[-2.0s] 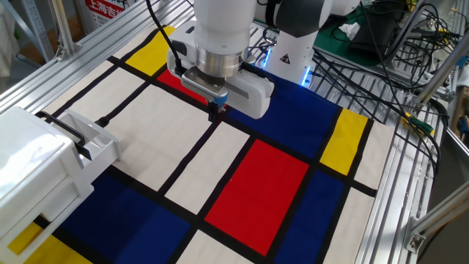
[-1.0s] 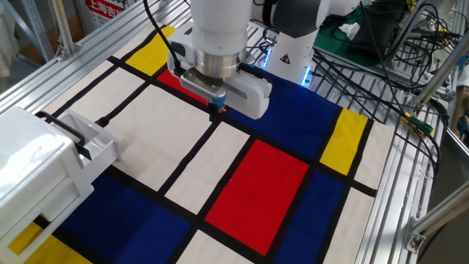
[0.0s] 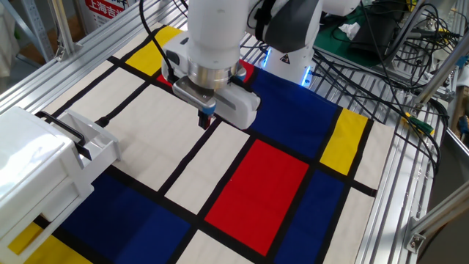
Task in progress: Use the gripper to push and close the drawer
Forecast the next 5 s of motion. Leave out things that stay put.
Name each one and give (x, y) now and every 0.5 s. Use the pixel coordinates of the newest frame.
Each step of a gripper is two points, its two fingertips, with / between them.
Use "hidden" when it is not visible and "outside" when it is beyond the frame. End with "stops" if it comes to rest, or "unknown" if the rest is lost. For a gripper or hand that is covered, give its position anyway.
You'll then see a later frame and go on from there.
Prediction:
gripper: (204, 126)/(204, 126) (204, 127)/(204, 127) (204, 127)/(204, 127) (204, 127)/(204, 127) (196, 127)/(196, 127) (177, 121)/(177, 121) (165, 119)/(165, 119) (165, 118)/(165, 118) (161, 117)/(161, 117) (143, 113)/(143, 113) (124, 113)/(124, 113)

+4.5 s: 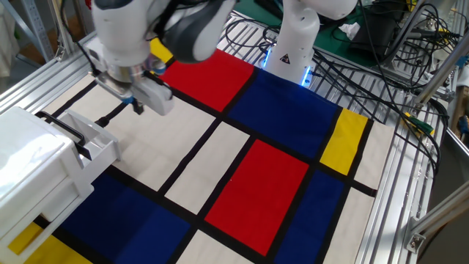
white plastic drawer: (61, 163) (61, 163) (61, 163) (61, 163) (58, 165) (54, 169) (48, 174) (42, 178) (40, 180) stops
gripper: (143, 113)/(143, 113) (124, 113)/(124, 113) (115, 125)/(115, 125) (112, 129)/(112, 129) (106, 133)/(106, 133) (101, 136)/(101, 136) (92, 141)/(92, 141) (82, 147)/(82, 147) (81, 147)/(81, 147) (80, 147)/(80, 147) (85, 143)/(85, 143)

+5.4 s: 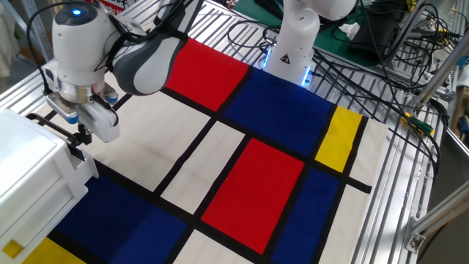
white plastic drawer: (39, 180) (39, 180) (39, 180) (38, 181) (31, 188) (25, 194) (22, 197) stops
white plastic drawer cabinet: (22, 182) (22, 182) (22, 182) (22, 182) (22, 183) (18, 187) (16, 189) stops
gripper: (87, 142)/(87, 142) (86, 143)/(86, 143) (86, 143)/(86, 143) (82, 148)/(82, 148) (71, 159)/(71, 159) (62, 162)/(62, 162) (60, 163)/(60, 163) (63, 160)/(63, 160) (63, 161)/(63, 161) (59, 167)/(59, 167) (59, 167)/(59, 167)

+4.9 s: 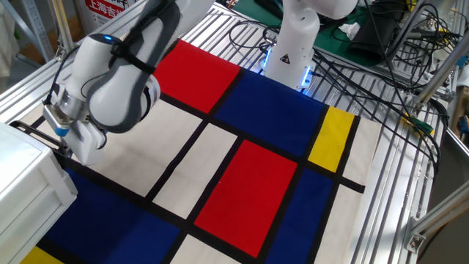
gripper: (60, 168)/(60, 168) (60, 167)/(60, 167) (67, 156)/(67, 156) (83, 145)/(83, 145) (89, 152)/(89, 152) (86, 158)/(86, 158) (82, 168)/(82, 168) (80, 173)/(80, 173) (78, 175)/(78, 175) (75, 176)/(75, 176) (67, 181)/(67, 181)

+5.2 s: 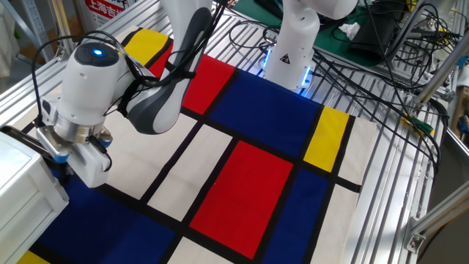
white plastic drawer: (15, 205) (14, 206) (14, 206) (14, 206) (14, 206) (12, 204) (9, 197) (9, 196) (6, 199) (4, 201) (3, 202)
white plastic drawer cabinet: (10, 197) (9, 197) (9, 197) (9, 197) (9, 197) (7, 195) (5, 189) (5, 187) (2, 190) (1, 192) (0, 194)
gripper: (63, 183)/(63, 183) (62, 184)/(62, 184) (63, 183)/(63, 183) (66, 177)/(66, 177) (61, 173)/(61, 173) (50, 166)/(50, 166) (40, 157)/(40, 157) (42, 157)/(42, 157) (43, 156)/(43, 156) (37, 158)/(37, 158) (35, 160)/(35, 160)

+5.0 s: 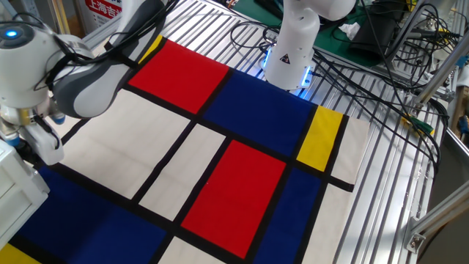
white plastic drawer: (3, 202) (6, 198) (7, 196) (13, 185) (15, 179) (19, 174) stops
white plastic drawer cabinet: (0, 194) (2, 189) (3, 187) (9, 176) (11, 170) (15, 164) stops
color-block tablecloth: (182, 167) (185, 165) (185, 164) (193, 160) (196, 159) (201, 157) stops
gripper: (35, 160)/(35, 160) (47, 152)/(47, 152) (63, 140)/(63, 140) (67, 138)/(67, 138) (67, 142)/(67, 142) (70, 147)/(70, 147) (71, 146)/(71, 146) (75, 142)/(75, 142) (82, 132)/(82, 132) (82, 135)/(82, 135) (75, 142)/(75, 142)

